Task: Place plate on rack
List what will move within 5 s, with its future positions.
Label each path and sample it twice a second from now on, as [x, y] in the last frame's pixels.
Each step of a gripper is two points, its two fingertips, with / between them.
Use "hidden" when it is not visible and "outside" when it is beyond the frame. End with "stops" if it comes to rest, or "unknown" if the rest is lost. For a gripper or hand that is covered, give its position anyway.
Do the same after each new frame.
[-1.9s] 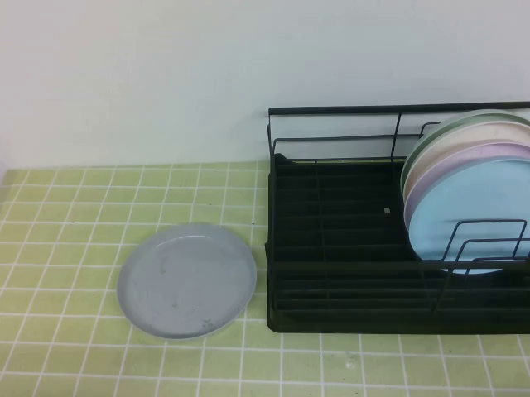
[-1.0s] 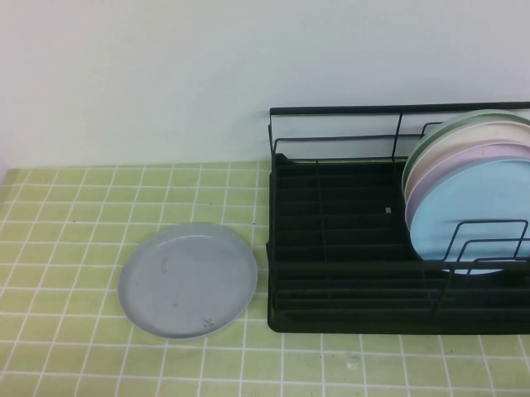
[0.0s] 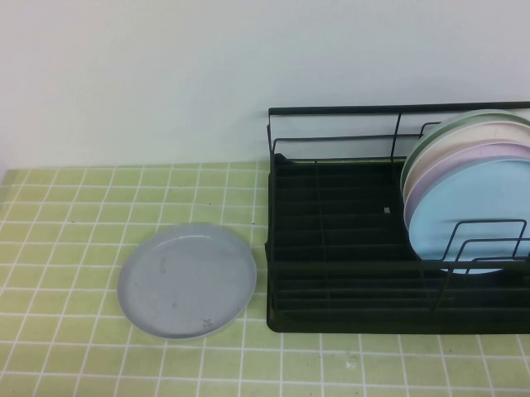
gray plate: [187, 280] [187, 280] [187, 280] [187, 280] [187, 280] [187, 280] [187, 280] [187, 280] [187, 280] [193, 281] [199, 281]
left gripper: outside outside outside outside outside outside [66, 289]/[65, 301] [99, 223]/[100, 246] [129, 245]/[126, 266] [145, 247]/[137, 266] [161, 250]/[147, 266]

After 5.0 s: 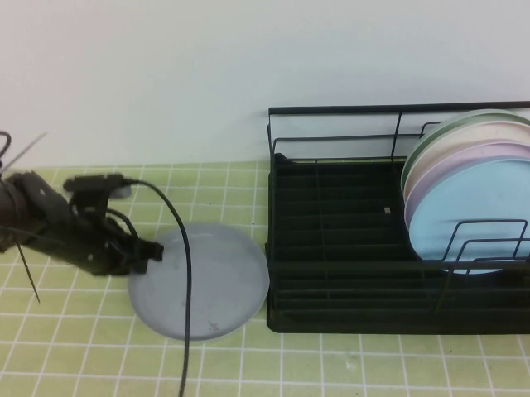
gray plate: [199, 281] [214, 159] [258, 31] [412, 88] [466, 116] [510, 39] [495, 111] [499, 167] [495, 185] [501, 184] [509, 175]
left gripper: [161, 250]/[147, 266] [138, 122]/[135, 134] [137, 3]/[139, 13] [295, 10]/[297, 20] [367, 41]/[344, 27] [322, 10]/[298, 6] outside [88, 142]/[78, 127] [84, 201]/[75, 192] [84, 240]/[75, 232] [64, 231]/[53, 222]

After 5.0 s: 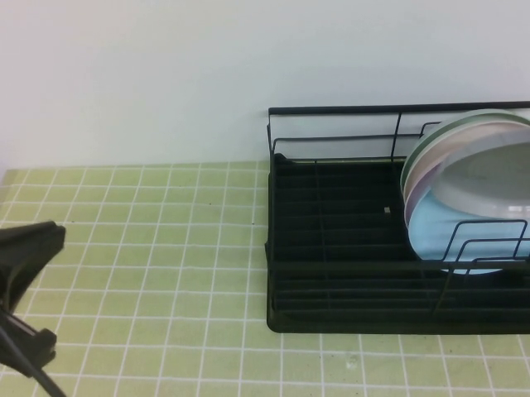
gray plate: [509, 175] [495, 189] [490, 216] [489, 228] [489, 236] stops
left gripper: [64, 231]/[53, 222] [44, 205]/[32, 197] [51, 219]/[39, 212] [56, 222]/[44, 214] [53, 236]/[42, 228] [37, 268]/[27, 257] [22, 300]/[13, 287] [15, 284]/[7, 271] [25, 264]/[15, 256] [32, 286]/[20, 279] [33, 296]/[21, 289]
right gripper: outside outside [513, 187]/[523, 164] [505, 200]/[513, 170] [500, 208]/[508, 175] outside outside outside outside outside outside

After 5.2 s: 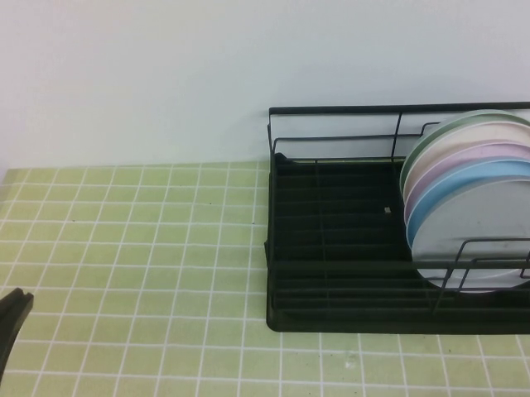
left gripper: [32, 296]/[20, 289] [44, 301]/[32, 293] [60, 311]/[49, 302] [76, 321]/[65, 312] [74, 328]/[63, 320] [45, 332]/[33, 325] [16, 337]/[4, 331] outside outside outside outside

